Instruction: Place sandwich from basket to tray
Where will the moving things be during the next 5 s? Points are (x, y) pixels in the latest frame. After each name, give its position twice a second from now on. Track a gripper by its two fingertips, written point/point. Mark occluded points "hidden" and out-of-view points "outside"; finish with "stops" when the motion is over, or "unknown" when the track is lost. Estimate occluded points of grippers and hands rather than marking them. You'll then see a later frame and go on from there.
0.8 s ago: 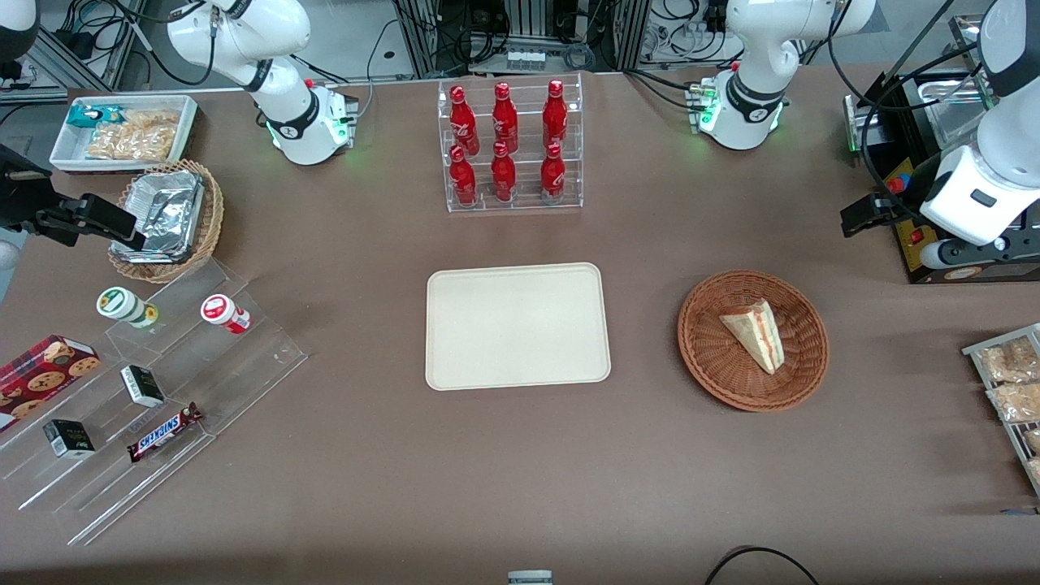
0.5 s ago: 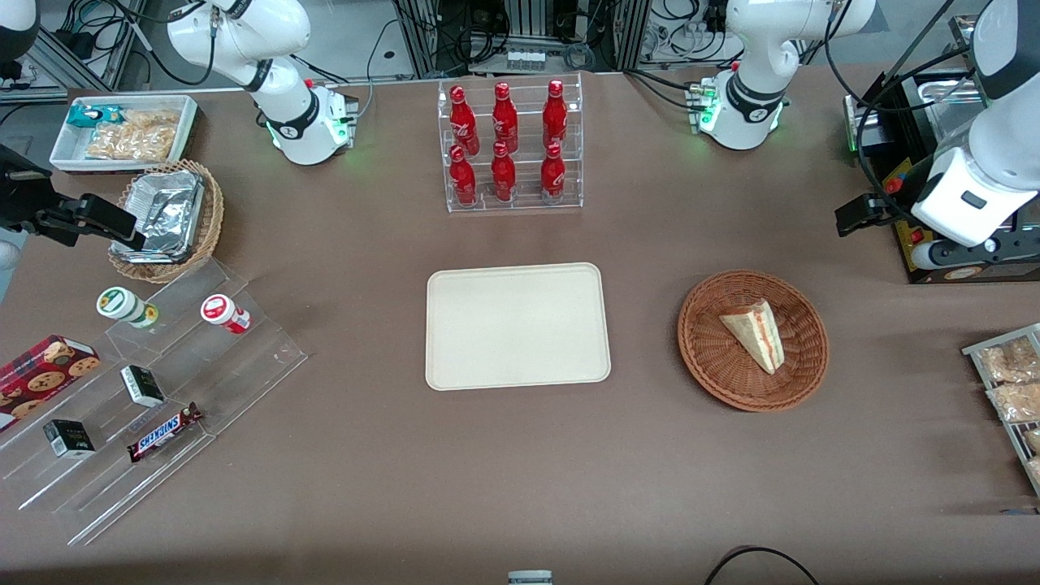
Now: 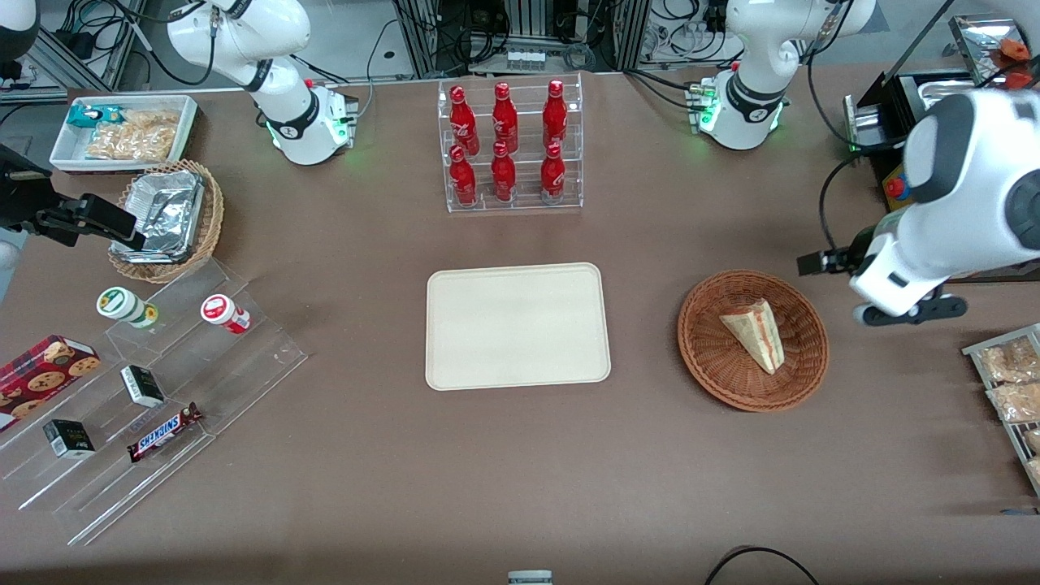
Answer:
triangular sandwich: (756, 335) (756, 335) (756, 335) (756, 335) (756, 335) (756, 335) (756, 335) (754, 325) (670, 333) (591, 333) (540, 325)
gripper: (805, 269)/(861, 262) (771, 298)/(820, 292) (765, 305)/(810, 291) (756, 323)/(790, 297) (749, 327)/(778, 299) (740, 332)/(767, 305) (746, 328)/(758, 316) (750, 308)/(757, 304) (663, 311)/(670, 309) (579, 317)/(586, 315) (529, 303)/(536, 301)

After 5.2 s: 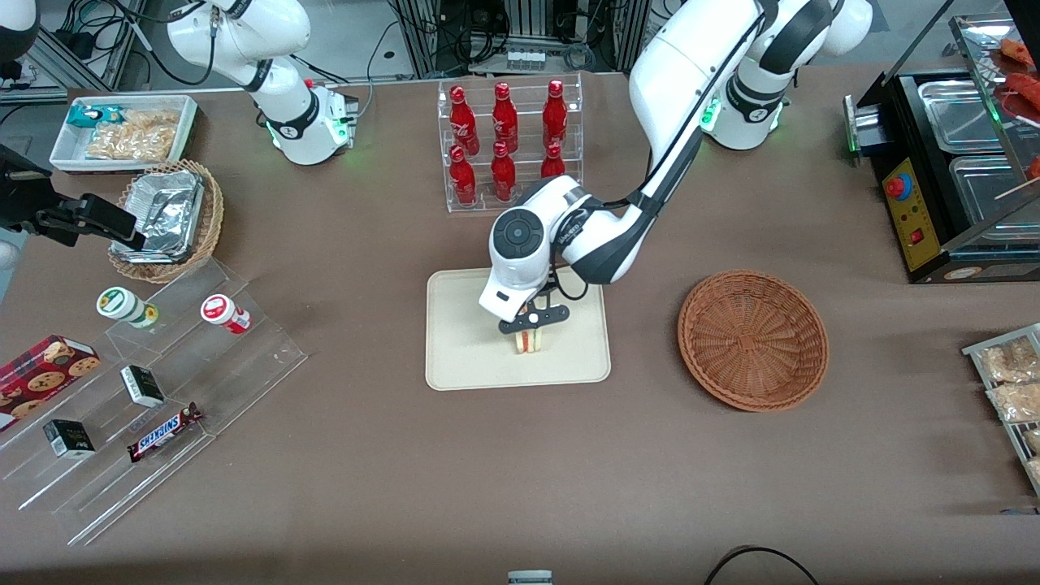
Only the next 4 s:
gripper: (522, 301)/(529, 299) (517, 302)/(523, 300) (498, 309)/(530, 301) (516, 286)/(563, 272) (602, 309)/(651, 290) (685, 299)/(738, 280) (734, 281)/(790, 266) (795, 252)/(856, 242) unknown

